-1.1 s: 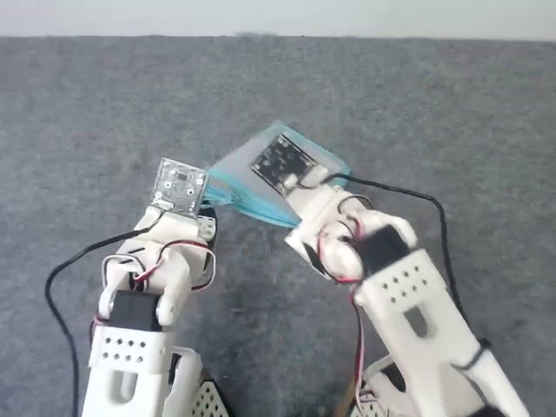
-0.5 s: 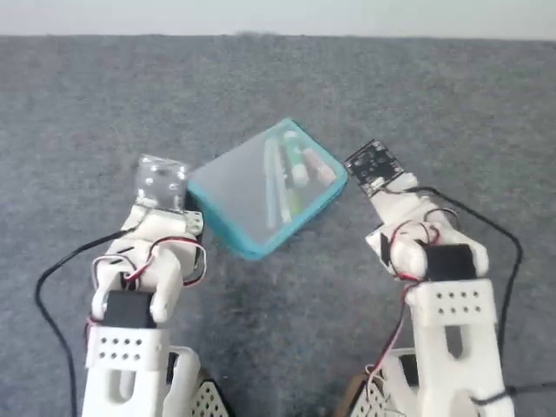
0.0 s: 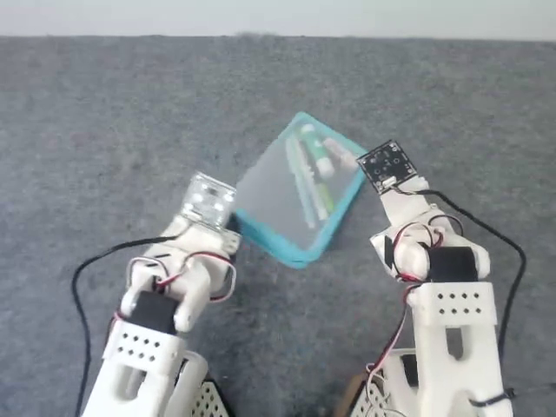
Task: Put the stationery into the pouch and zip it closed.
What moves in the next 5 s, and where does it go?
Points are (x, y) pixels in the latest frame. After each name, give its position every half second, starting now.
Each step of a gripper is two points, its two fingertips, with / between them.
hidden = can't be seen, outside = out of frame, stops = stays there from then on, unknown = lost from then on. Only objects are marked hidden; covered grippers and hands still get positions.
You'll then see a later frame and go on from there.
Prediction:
blue-trimmed mesh zipper pouch: (297, 189) (305, 201) stops
left gripper: (222, 211)/(228, 213) (223, 211)/(255, 215) (156, 186)/(189, 183) (140, 177)/(175, 172) (141, 168)/(176, 163) (143, 210)/(178, 204) (145, 252)/(179, 244) (146, 269)/(180, 261) stops
right gripper: (375, 207)/(390, 198) (377, 222)/(394, 215) (382, 228)/(400, 222) (387, 235)/(406, 230) (387, 218)/(407, 216) (391, 247)/(410, 245) (395, 275)/(414, 273) (396, 287)/(415, 284) stops

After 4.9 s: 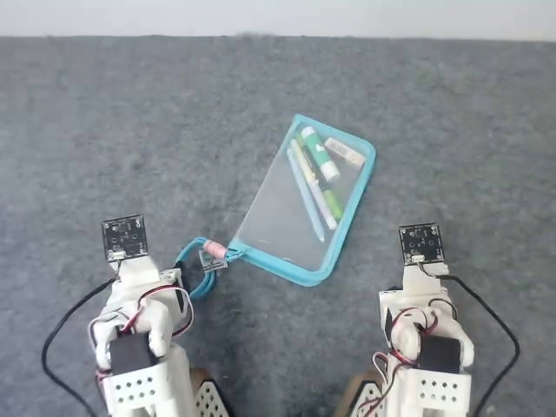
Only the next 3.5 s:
left gripper: (146, 269)/(180, 261) (146, 269)/(180, 261) (146, 269)/(180, 261) (152, 268)/(186, 261) (180, 264)/(215, 264) (187, 263)/(222, 265) (209, 266)/(243, 272) (209, 266)/(243, 272)
right gripper: (396, 287)/(415, 284) (396, 287)/(415, 284) (396, 287)/(415, 284) (396, 287)/(415, 284) (396, 287)/(415, 284) (396, 287)/(415, 284) (381, 287)/(400, 281) (381, 287)/(400, 281)

